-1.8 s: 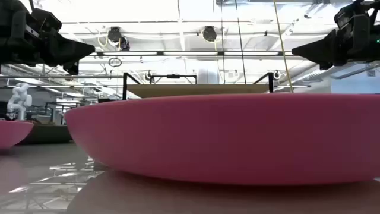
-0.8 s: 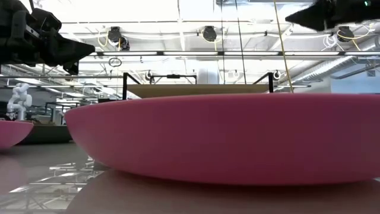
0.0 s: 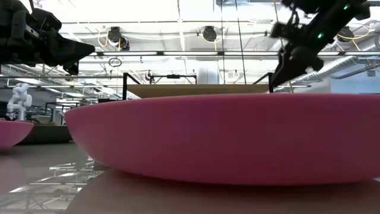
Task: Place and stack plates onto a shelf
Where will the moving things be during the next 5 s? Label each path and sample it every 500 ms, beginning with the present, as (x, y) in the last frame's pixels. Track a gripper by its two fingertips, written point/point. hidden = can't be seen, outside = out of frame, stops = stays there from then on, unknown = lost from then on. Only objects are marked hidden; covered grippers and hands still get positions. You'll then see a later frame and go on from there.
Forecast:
purple plate: hidden hidden hidden hidden hidden (273, 57) (235, 59) (233, 75) stops
robot's left gripper: (95, 50)/(94, 49) (95, 50)/(94, 49) (95, 50)/(94, 49) (95, 50)/(94, 49) (95, 50)/(94, 49) (95, 50)/(94, 49) (95, 50)/(94, 49) (95, 50)/(94, 49) (95, 50)/(94, 49) (94, 37)/(93, 37) (93, 30)/(92, 29)
robot's right gripper: (273, 83)/(272, 81) (299, 114)/(299, 111) (305, 136)/(305, 133) (306, 136)/(306, 136) (296, 109)/(296, 109) (274, 54)/(274, 54) (235, 40)/(235, 40) (237, 76)/(237, 76) (231, 70)/(231, 70) (234, 23)/(233, 25) (261, 1)/(258, 5)

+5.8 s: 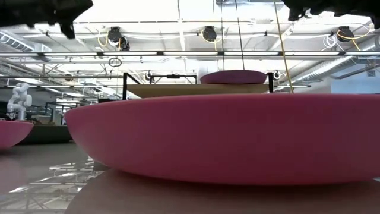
dark green plate: (43, 134) (43, 134) (43, 134) (43, 134) (43, 128) (44, 121) (87, 79) (173, 18) (212, 28) (226, 58) (229, 75)
robot's left gripper: (94, 3)/(94, 3) (125, 21)/(125, 20) (102, 66)/(101, 66) (84, 104)/(83, 102) (69, 130)/(73, 132) (60, 138)/(61, 139) (85, 55)/(85, 54) outside (207, 33)/(206, 33) (215, 53)/(214, 54) (216, 45)/(216, 48)
robot's right gripper: outside outside outside outside outside outside/(273, 1) outside outside outside outside outside

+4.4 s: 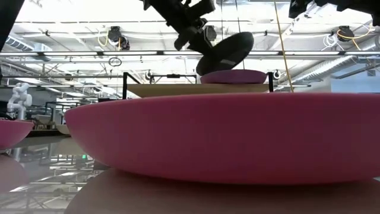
dark green plate: (225, 54) (229, 75) stops
robot's left gripper: (215, 54)/(214, 55) (217, 47)/(217, 50) (195, 15)/(196, 16) (162, 0)/outside (153, 1)/outside outside (153, 4)/outside (154, 10)/(155, 2) stops
robot's right gripper: outside outside outside outside (275, 13)/(272, 17) (275, 26)/(273, 28) (273, 47)/(273, 49) (293, 66)/(290, 68) (311, 80)/(310, 82) (322, 85)/(320, 87) (336, 107)/(334, 109)

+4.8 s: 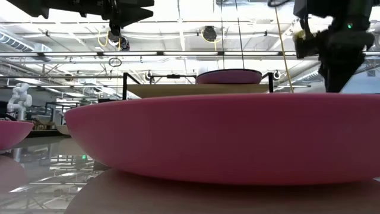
peach plate: hidden hidden hidden hidden hidden hidden (250, 13) (219, 45) (221, 63) (225, 69) (227, 71)
robot's left gripper: (153, 13)/(154, 3) (153, 12)/(154, 2) (153, 12)/(154, 2) (153, 12)/(154, 3) (153, 12)/(154, 2) (153, 13)/(154, 3) (153, 12)/(154, 2) (153, 12)/(154, 3) (153, 15)/(154, 6) (153, 14)/(154, 5) (141, 51)/(145, 47)
robot's right gripper: (331, 93)/(329, 95) (332, 119)/(331, 120) (320, 124)/(323, 123) (327, 133)/(329, 133) (322, 130)/(322, 130) (318, 100)/(318, 100) (258, 29)/(258, 29) (236, 51)/(236, 51) (240, 63)/(240, 63) (244, 66)/(246, 67) (248, 7)/(249, 12)

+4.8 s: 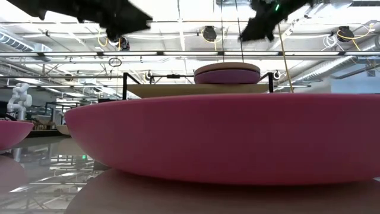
beige plate: (88, 129) (88, 129) (88, 129) (87, 129) (84, 129) (84, 129) (86, 123) (91, 92) (142, 34) (195, 27) (226, 45)
robot's left gripper: (151, 27)/(153, 19) (120, 72)/(126, 72) (99, 104)/(102, 110) (93, 121)/(94, 127) (95, 123)/(97, 127) (99, 114)/(101, 117) (86, 133)/(88, 135) (100, 100)/(100, 100) (150, 19)/(150, 19) (200, 23)/(200, 23) (225, 43)/(225, 44)
robot's right gripper: (241, 38)/(244, 42) outside outside outside outside outside outside outside outside/(254, 6) outside/(267, 4) outside

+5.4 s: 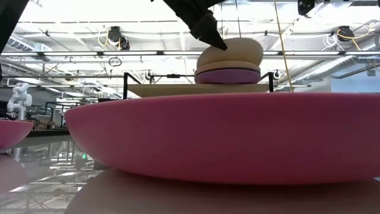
beige plate: (230, 56) (227, 68) stops
purple plate: hidden hidden hidden hidden hidden hidden hidden hidden hidden (216, 34) (217, 49)
robot's left gripper: (224, 46)/(225, 48) (209, 24)/(213, 28) outside outside outside outside (153, 2)/outside (154, 6)/outside (154, 8)/outside (154, 13)/(160, 4) (154, 13)/(160, 5)
robot's right gripper: outside outside outside (273, 15)/(268, 23) (359, 63)/(346, 75) outside outside outside (281, 22)/(281, 22) (245, 19)/(245, 19) (237, 51)/(237, 51)

